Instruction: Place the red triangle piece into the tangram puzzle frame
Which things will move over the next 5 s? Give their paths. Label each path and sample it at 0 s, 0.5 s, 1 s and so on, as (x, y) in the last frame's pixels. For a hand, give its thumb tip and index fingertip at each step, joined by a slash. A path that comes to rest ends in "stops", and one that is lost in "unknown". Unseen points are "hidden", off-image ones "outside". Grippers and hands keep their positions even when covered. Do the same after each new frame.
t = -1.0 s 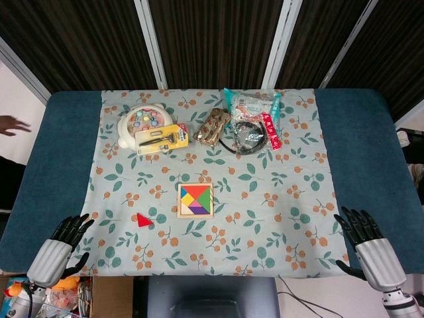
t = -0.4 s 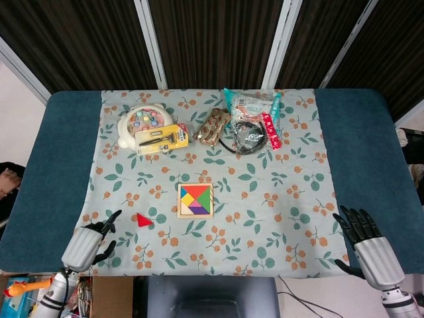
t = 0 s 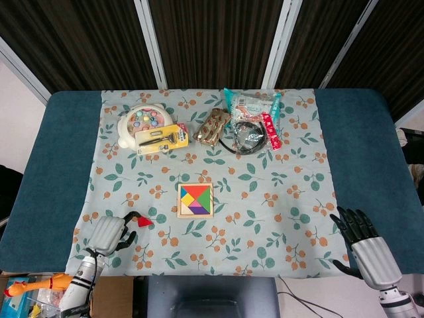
red triangle piece: (143, 221) (143, 221) (143, 221) (143, 221) (146, 218) (160, 212) (181, 213) (186, 210) stops
left robot hand: (135, 232)/(140, 217) (144, 226)/(150, 211) (146, 227)/(151, 213) (144, 226)/(148, 215) (145, 223)/(149, 213) (159, 218)/(163, 207) (179, 218)/(183, 207) (185, 215)/(188, 204) stops

